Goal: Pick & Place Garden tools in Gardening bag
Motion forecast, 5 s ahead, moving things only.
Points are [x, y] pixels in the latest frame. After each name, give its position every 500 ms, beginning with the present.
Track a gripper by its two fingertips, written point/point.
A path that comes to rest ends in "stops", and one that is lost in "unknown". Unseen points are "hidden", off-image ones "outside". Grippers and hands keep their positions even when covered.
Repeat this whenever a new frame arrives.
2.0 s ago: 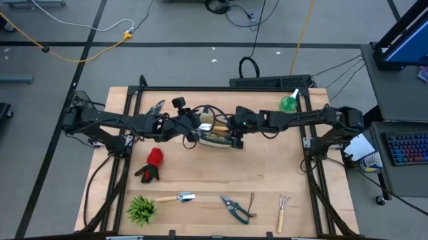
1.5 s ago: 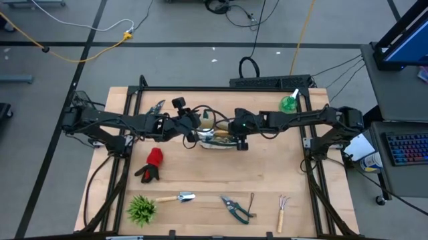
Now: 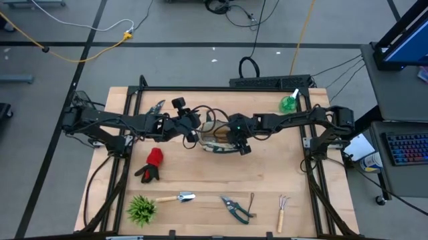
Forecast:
narrow wooden-handled trowel: [176, 198] [176, 198] [176, 198] [176, 198] [176, 198] [176, 198] [176, 198] [176, 198] [176, 198] [178, 196] [185, 184]
robot's left gripper: [199, 110]/[200, 114] [196, 111]/[198, 115] [199, 127]/[200, 131] [196, 143]/[197, 146] [193, 162]/[193, 165] [184, 188]/[185, 191] [176, 194]/[177, 198] [174, 191]/[176, 200] [172, 193]/[173, 201] [175, 193]/[175, 196] [186, 184]/[186, 186]
robot's right gripper: [230, 140]/[229, 135] [230, 139]/[228, 132] [230, 139]/[228, 131] [230, 142]/[229, 135] [231, 143]/[229, 135] [231, 143]/[229, 135] [234, 146]/[233, 139] [237, 150]/[236, 143] stops

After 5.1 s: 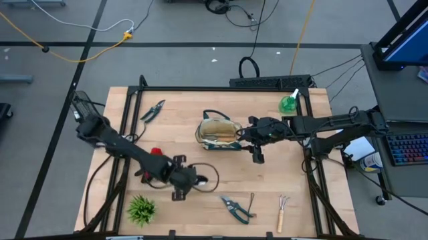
narrow wooden-handled trowel: [187, 179] [195, 158] [205, 133] [208, 131] [211, 129] [213, 127] [214, 131] stops
robot's left gripper: [188, 179]/[188, 182] [198, 156]/[198, 159] [210, 133]/[210, 136] [213, 123]/[214, 126] [220, 126]/[220, 129] [217, 127]/[217, 130] [216, 132]/[216, 134] [210, 133]/[210, 136] stops

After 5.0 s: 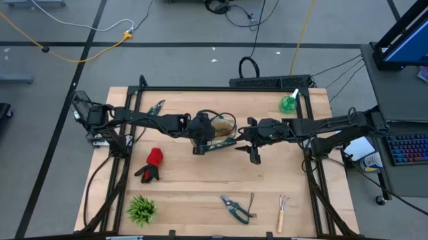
robot's right gripper: [235, 148]/[235, 141] [237, 150]/[236, 142] [244, 158]/[244, 151] [260, 176]/[260, 169] [272, 192]/[272, 185] [282, 197]/[284, 190] [286, 201]/[289, 195] [286, 200]/[288, 194] [287, 201]/[290, 196] [288, 200]/[289, 197] [286, 201]/[286, 201]

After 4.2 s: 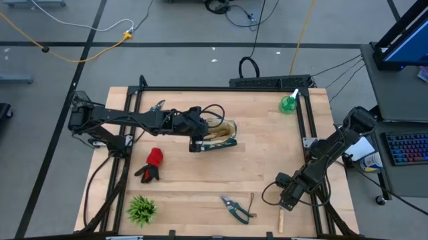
wooden-handled hand rake: [282, 213] [277, 211] [273, 210] [266, 205] [250, 187] [240, 173] [230, 162] [225, 150] [222, 133] [219, 128] [218, 125]
robot's left gripper: [210, 127]/[210, 133] [210, 127]/[210, 133] [210, 127]/[210, 133] [210, 127]/[210, 133] [210, 127]/[210, 133] [210, 127]/[210, 133] [212, 127]/[213, 132] [215, 126]/[216, 131] [216, 122]/[218, 127] stops
robot's right gripper: [288, 201]/[291, 196] [287, 199]/[288, 198] [284, 201]/[284, 201] [271, 195]/[271, 195] [255, 175]/[255, 175] [246, 160]/[246, 159] [235, 149]/[235, 149] [230, 138]/[230, 138] [232, 120]/[232, 120] [229, 114]/[229, 114] [229, 112]/[229, 112]

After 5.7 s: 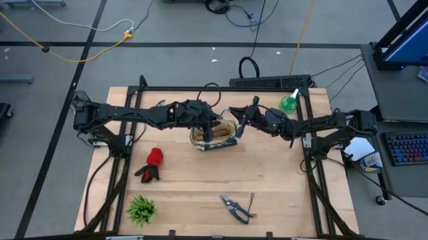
wooden-handled hand rake: [217, 122] [215, 124] [213, 127] [212, 131] stops
robot's left gripper: [219, 119]/[221, 122] [215, 120]/[216, 123] [209, 124]/[210, 127] [211, 130]/[212, 133] [210, 129]/[211, 132] [209, 130]/[210, 133] [208, 128]/[209, 132] [208, 126]/[209, 131] [209, 122]/[210, 127] [208, 125]/[209, 131] [193, 121]/[195, 126]
robot's right gripper: [228, 109]/[228, 109] [227, 117]/[228, 115] [230, 125]/[232, 119] [230, 124]/[231, 119] [230, 124]/[232, 119] [230, 124]/[231, 119] [230, 124]/[231, 119] [230, 124]/[231, 119] [230, 124]/[231, 119] [230, 124]/[231, 119] [229, 131]/[230, 126]

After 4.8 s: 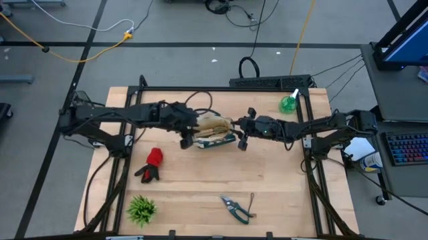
robot's left gripper: [199, 126]/[200, 131] [180, 117]/[182, 122] [166, 113]/[169, 117] [164, 110]/[168, 114] [159, 115]/[163, 118] [153, 117]/[157, 120] stops
robot's right gripper: [229, 129]/[230, 123] [228, 136]/[229, 131] [228, 141]/[229, 135] [228, 147]/[228, 141] stops

